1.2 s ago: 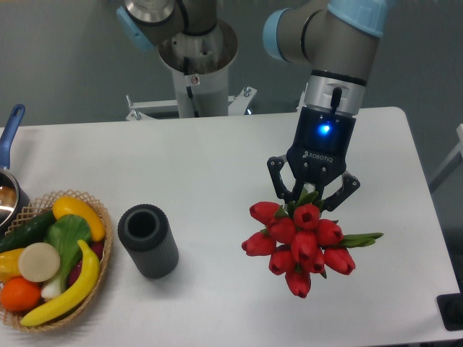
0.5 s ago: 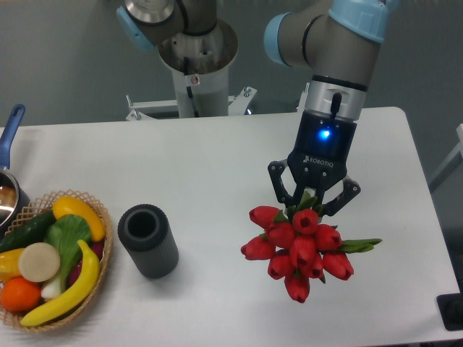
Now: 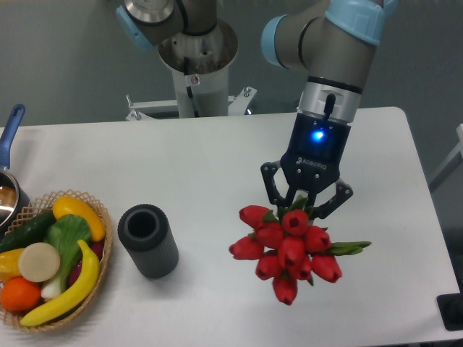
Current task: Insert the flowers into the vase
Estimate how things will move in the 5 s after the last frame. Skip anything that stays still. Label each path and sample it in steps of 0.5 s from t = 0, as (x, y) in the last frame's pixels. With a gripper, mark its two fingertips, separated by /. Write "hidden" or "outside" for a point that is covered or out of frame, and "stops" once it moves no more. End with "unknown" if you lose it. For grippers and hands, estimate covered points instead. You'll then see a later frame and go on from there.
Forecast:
red tulip bouquet: (290, 248) (241, 232) (167, 196) (111, 161) (91, 155) (97, 162) (102, 178) (108, 192) (115, 208) (119, 215) (123, 217)
gripper: (303, 237)/(286, 233) (259, 237)/(242, 228) (185, 215)/(170, 204) (131, 188)/(119, 175) (106, 190)/(96, 176) (109, 193)/(101, 177) (111, 211)/(104, 196) (112, 213)/(105, 198) (123, 231)/(116, 218) (128, 235)/(120, 221) (132, 236)/(123, 219)

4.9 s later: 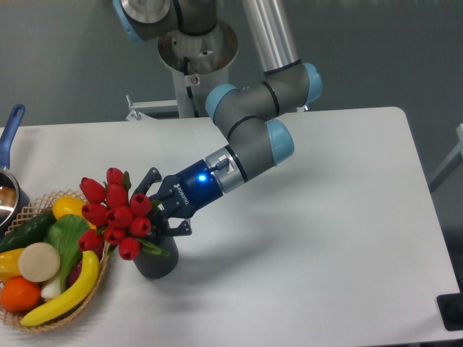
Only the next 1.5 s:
red tulip bouquet: (122, 217) (131, 216) (136, 216) (127, 218)
gripper: (130, 234)/(122, 218) (144, 243)/(125, 210) (160, 237)/(134, 199) (178, 232)/(149, 199)

